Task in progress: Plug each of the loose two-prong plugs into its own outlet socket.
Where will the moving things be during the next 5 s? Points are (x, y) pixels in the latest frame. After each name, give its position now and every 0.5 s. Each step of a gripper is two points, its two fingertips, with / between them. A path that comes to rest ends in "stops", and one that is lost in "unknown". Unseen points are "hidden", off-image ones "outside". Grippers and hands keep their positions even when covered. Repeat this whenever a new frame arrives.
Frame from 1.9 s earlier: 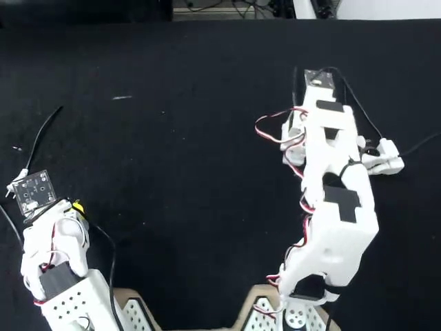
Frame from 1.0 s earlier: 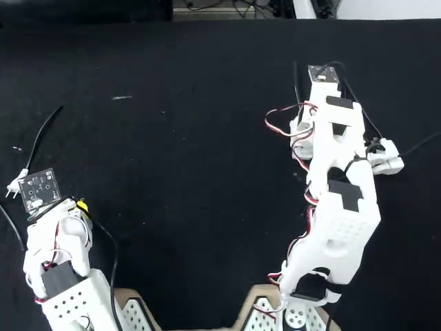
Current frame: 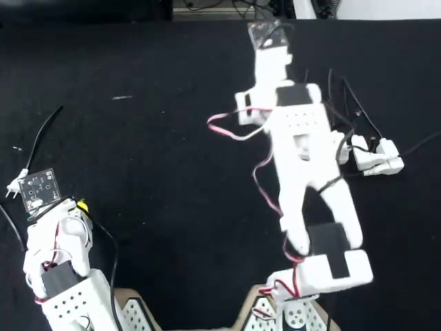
left gripper: (81, 201)/(71, 207) (81, 201)/(71, 207) (81, 201)/(71, 207) (48, 184)/(38, 193) (43, 179)/(33, 189) (43, 178)/(33, 187) (43, 177)/(33, 186) (43, 177)/(33, 184) (3, 172)/(0, 181) outside outside
right gripper: (265, 108)/(283, 106) (224, 150)/(239, 145) (210, 168)/(223, 161) (209, 170)/(222, 163) stops

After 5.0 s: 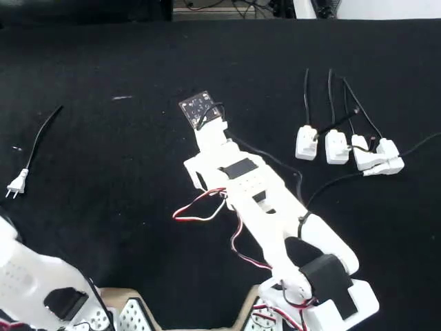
white outlet socket with grey cord: hidden hidden hidden hidden hidden hidden hidden hidden (67, 164) (120, 175) (133, 195)
left gripper: outside outside outside outside outside outside outside outside (76, 136)/(66, 141) (136, 158)/(126, 157) (149, 185)/(140, 182)
right gripper: (211, 171)/(224, 165) (211, 171)/(224, 165) (211, 171)/(224, 165) (211, 171)/(224, 165) (211, 173)/(225, 167) (212, 174)/(225, 168) (212, 174)/(225, 168) (212, 174)/(225, 168) (217, 170)/(230, 165) (224, 165)/(237, 160) (224, 165)/(237, 159)

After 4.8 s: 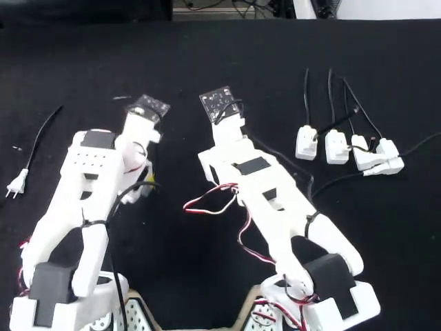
white outlet socket with grey cord: (132, 190) (133, 203) (134, 215) (135, 218) (136, 219) (137, 220) (131, 217) (123, 213) stops
left gripper: (150, 179)/(140, 177) (149, 192)/(139, 189) (149, 206)/(139, 200) (145, 217)/(134, 211) (141, 228)/(129, 221) (136, 239)/(123, 232) (112, 228)/(100, 222) (83, 210)/(72, 207) (61, 178)/(48, 178) (33, 161)/(19, 166) (24, 163)/(10, 170)

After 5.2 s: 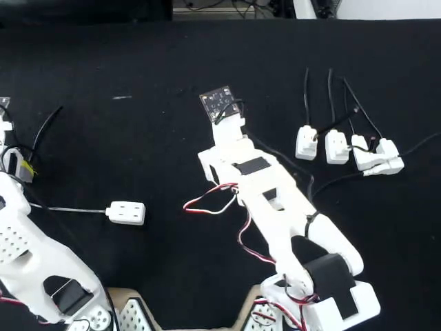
white two-prong plug with black cord: (23, 171) (3, 179) (1, 181) (6, 183) (25, 185) (44, 179) (47, 176) hidden (146, 134) (164, 155) (172, 169)
left gripper: (26, 166)/(13, 174) (7, 175)/(0, 179) (3, 175)/(0, 178) (11, 180)/(3, 182) (33, 184)/(24, 184) (51, 186)/(42, 185) (54, 186)/(44, 184) (102, 171)/(93, 169) (147, 157)/(138, 153) (175, 178)/(165, 174) (153, 179)/(137, 177)
right gripper: (224, 165)/(237, 159) (224, 165)/(237, 159) (224, 165)/(237, 159) (224, 165)/(237, 159) (224, 165)/(237, 159) (224, 165)/(237, 159) (224, 165)/(237, 159) (224, 165)/(237, 159) (231, 162)/(244, 157) (237, 160)/(250, 155) (238, 159)/(252, 155)

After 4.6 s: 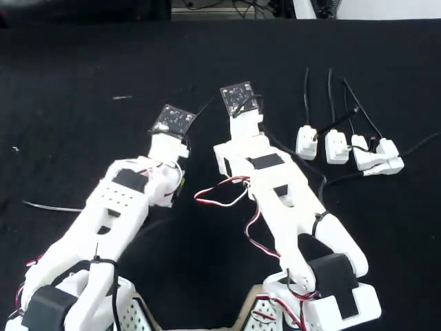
white outlet socket with grey cord: (123, 213) (123, 213) (123, 213) (123, 213) (134, 199) (138, 198) stops
white two-prong plug with black cord: (169, 160) (173, 171) (178, 183) stops
left gripper: (180, 184)/(170, 179) (146, 178)/(128, 177) (113, 172)/(86, 174) (115, 216)/(96, 202) (147, 207)/(134, 199) (133, 195)/(119, 192) (120, 201)/(106, 200) stops
right gripper: (238, 159)/(252, 155) (238, 159)/(252, 155) (238, 159)/(252, 155) (238, 159)/(252, 155) (238, 159)/(252, 155) (233, 161)/(247, 156) (202, 175)/(216, 169) (193, 181)/(206, 173) (190, 183)/(203, 175) (184, 184)/(197, 177) (178, 184)/(190, 178)

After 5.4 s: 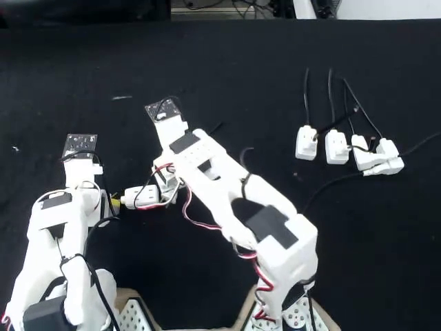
white two-prong plug with black cord: (178, 183) (194, 186) (196, 187) (194, 189) (196, 194) (195, 198) (194, 203) (190, 203) stops
right gripper: (174, 185)/(185, 179) (189, 183)/(198, 179) (190, 184)/(199, 179) (194, 193)/(199, 185) (196, 201)/(201, 193) (195, 206)/(199, 198) (193, 215)/(194, 205) (191, 212)/(191, 202) (189, 207)/(189, 197) stops

